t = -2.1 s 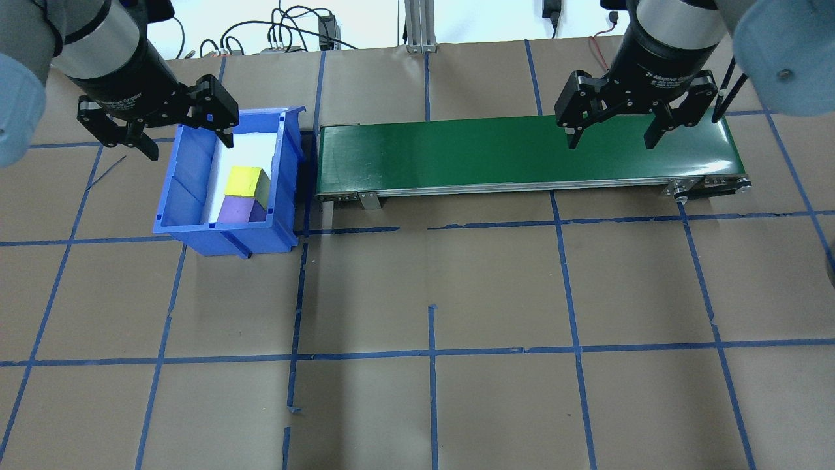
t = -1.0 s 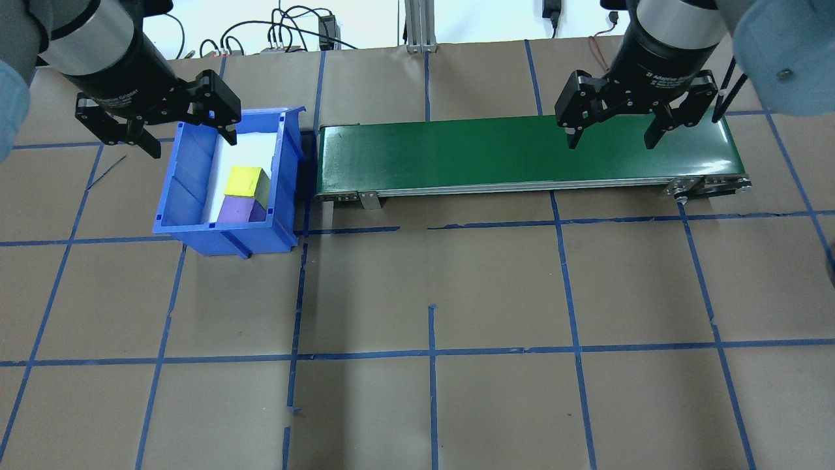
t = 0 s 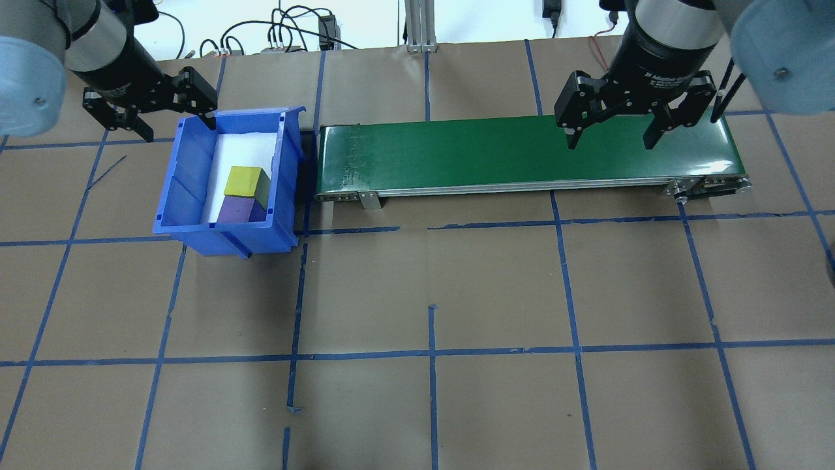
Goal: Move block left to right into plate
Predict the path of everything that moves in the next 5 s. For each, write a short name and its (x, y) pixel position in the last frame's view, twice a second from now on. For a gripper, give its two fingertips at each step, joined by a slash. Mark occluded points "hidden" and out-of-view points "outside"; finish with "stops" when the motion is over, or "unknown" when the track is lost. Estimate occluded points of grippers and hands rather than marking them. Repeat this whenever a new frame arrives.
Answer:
yellow block: (247, 187) (247, 187) (247, 187) (247, 187) (247, 187) (247, 187) (247, 187) (247, 187) (242, 184) (230, 154) (229, 115)
robot's left gripper: (153, 137)/(212, 126) (176, 160)/(229, 150) (197, 175)/(245, 165) (208, 183)/(254, 178) (216, 185)/(261, 180) (211, 174)/(256, 170) (210, 172)/(255, 167) (217, 183)/(258, 179) (234, 191)/(252, 189) (218, 153)/(238, 151) (218, 113)/(240, 110)

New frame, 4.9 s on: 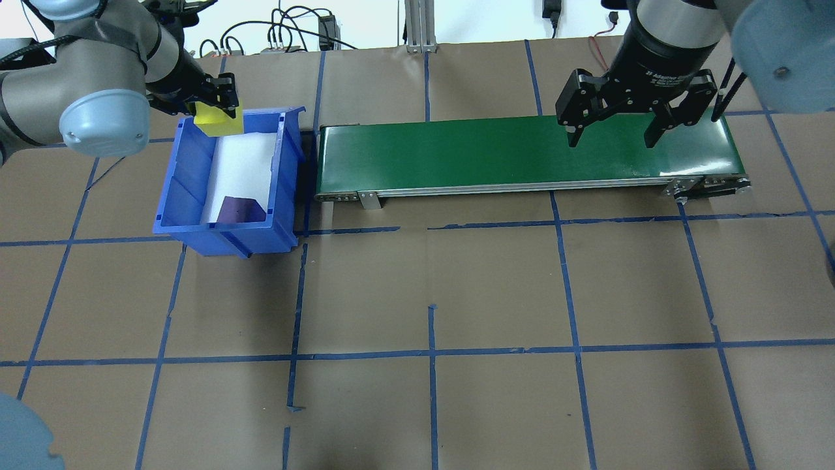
yellow block: (218, 115) (296, 123) (330, 144) (344, 147) (360, 144) (376, 141) (394, 141) (411, 141) (430, 140) (447, 138) (464, 138)
purple block: (241, 214) (241, 214) (241, 214) (241, 214) (241, 214) (241, 214) (241, 214) (241, 214) (241, 214) (227, 192) (201, 125)
robot's left gripper: (211, 116)/(233, 113) (288, 125)/(310, 123) (313, 143)/(350, 141) (312, 137)/(359, 134) (261, 108)/(312, 105) (188, 139)/(239, 135) (205, 194)/(253, 189) (214, 203)/(261, 198) (232, 216)/(255, 213) (225, 194)/(243, 192) (183, 116)/(204, 113)
robot's right gripper: (572, 141)/(644, 142) (574, 140)/(646, 141) (586, 136)/(658, 138) (596, 129)/(667, 133) (607, 125)/(678, 126) (662, 110)/(732, 112) (664, 95)/(722, 96) (646, 95)/(693, 99) (624, 95)/(663, 105) (621, 95)/(659, 104) (618, 96)/(655, 106)

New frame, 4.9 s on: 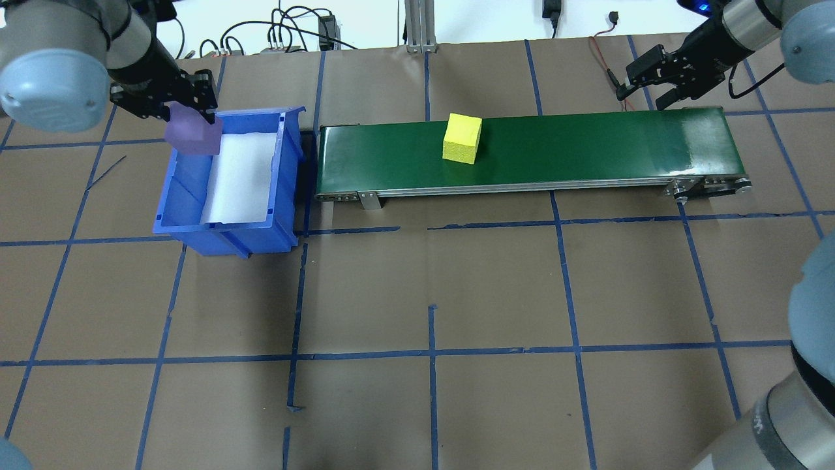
yellow block: (462, 138) (478, 137) (497, 137) (515, 136) (532, 135) (550, 134) (568, 133) (586, 132) (604, 132) (625, 130) (655, 130)
purple block: (193, 128) (259, 116) (331, 137) (346, 145) (365, 147) (384, 149) (401, 148) (419, 148) (437, 147) (455, 146) (472, 145)
robot's left gripper: (186, 123)/(206, 120) (260, 108)/(281, 103) (318, 137)/(353, 128) (316, 139)/(363, 128) (254, 109)/(305, 97) (148, 121)/(213, 102) (119, 145)/(190, 123) (139, 154)/(210, 134) (150, 160)/(220, 141) (201, 172)/(268, 158) (205, 161)/(271, 148)
robot's right gripper: (618, 96)/(656, 106) (617, 99)/(654, 108) (616, 99)/(654, 108) (616, 98)/(653, 108) (616, 96)/(654, 111) (608, 98)/(645, 119) (605, 96)/(641, 118) (601, 99)/(637, 120) (596, 104)/(632, 124) (602, 119)/(630, 132) (635, 132)/(647, 135)

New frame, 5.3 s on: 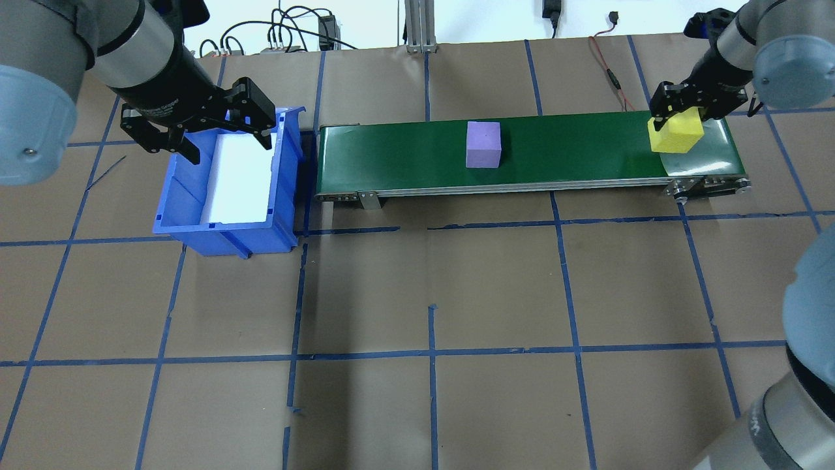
yellow block: (676, 129) (786, 196) hidden hidden hidden hidden hidden hidden hidden hidden hidden
purple block: (484, 144) (502, 143) (517, 142) (534, 142) (552, 141) (570, 140) (588, 139) (605, 138) (620, 137) (635, 137) (658, 137)
robot's left gripper: (199, 157)/(266, 144) (178, 155)/(247, 142) stops
robot's right gripper: (667, 130)/(680, 131) (778, 194)/(793, 193) outside outside outside outside (788, 164)/outside (659, 111)/(700, 124) (604, 102)/(645, 118) (609, 135)/(650, 145) (642, 147)/(651, 148)

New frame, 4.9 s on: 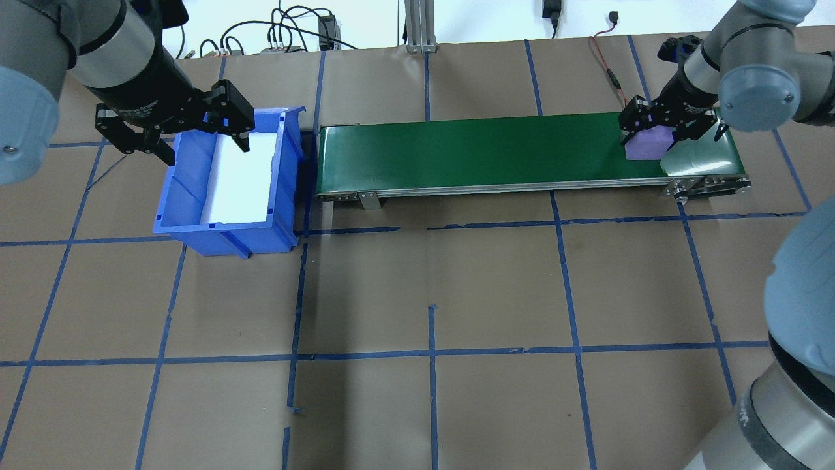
purple block: (648, 137) (717, 139) (804, 170) hidden hidden hidden hidden hidden hidden hidden hidden
robot's right gripper: (637, 147)/(646, 148) (704, 148)/(715, 147) outside outside outside outside (753, 168)/(814, 161) (602, 127)/(670, 124) (538, 153)/(611, 146) (592, 163)/(666, 158) (570, 137)/(641, 137)

